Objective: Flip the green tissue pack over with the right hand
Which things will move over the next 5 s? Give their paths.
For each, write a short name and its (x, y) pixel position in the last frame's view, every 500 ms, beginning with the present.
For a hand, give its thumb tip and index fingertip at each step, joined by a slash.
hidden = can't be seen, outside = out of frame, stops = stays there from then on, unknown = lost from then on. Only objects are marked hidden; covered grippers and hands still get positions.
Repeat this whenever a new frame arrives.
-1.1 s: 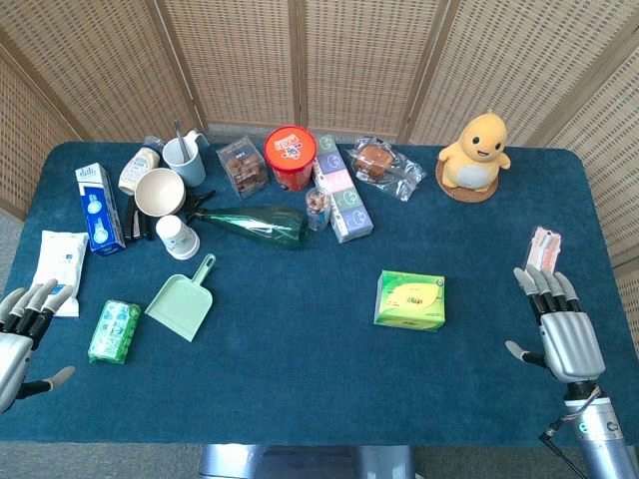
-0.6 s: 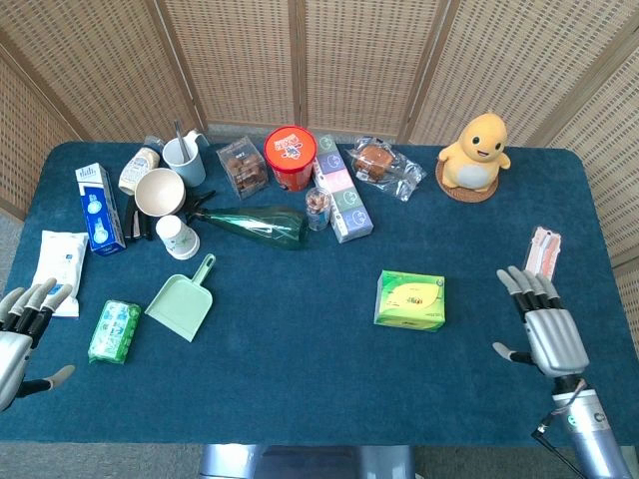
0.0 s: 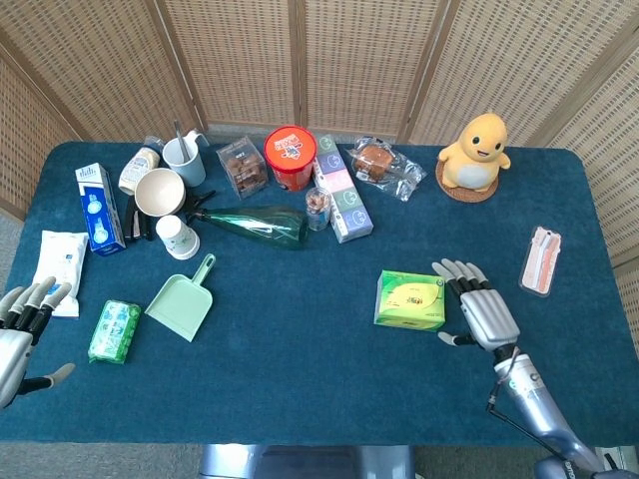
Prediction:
green and yellow tissue pack: (410, 300) (409, 301) (402, 308) (390, 328) (384, 339) (388, 332) (389, 322) (389, 320) (390, 321) (388, 328) (377, 342)
right robot hand: (438, 334)/(433, 263) (426, 329)/(419, 271) (417, 327)/(412, 292) (408, 339)/(400, 306) (401, 343)/(392, 313) (403, 331)/(394, 288) (402, 318)/(394, 248) (402, 340)/(385, 266) (397, 349)/(380, 283) (391, 347)/(378, 306) (380, 353)/(370, 316)

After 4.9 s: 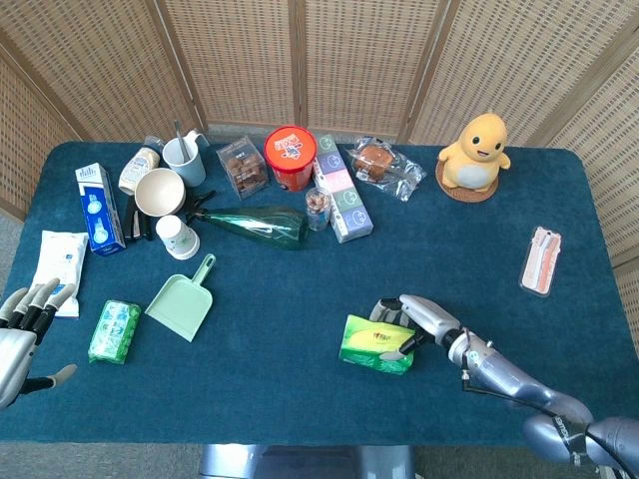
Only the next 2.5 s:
green and yellow tissue pack: (377, 344) (377, 332) (381, 319) (382, 304) stops
right robot hand: (380, 356)/(370, 319) (380, 338)/(370, 304) (385, 319)/(373, 252) (388, 298)/(380, 225) (428, 305)/(421, 234) (489, 327)/(499, 257)

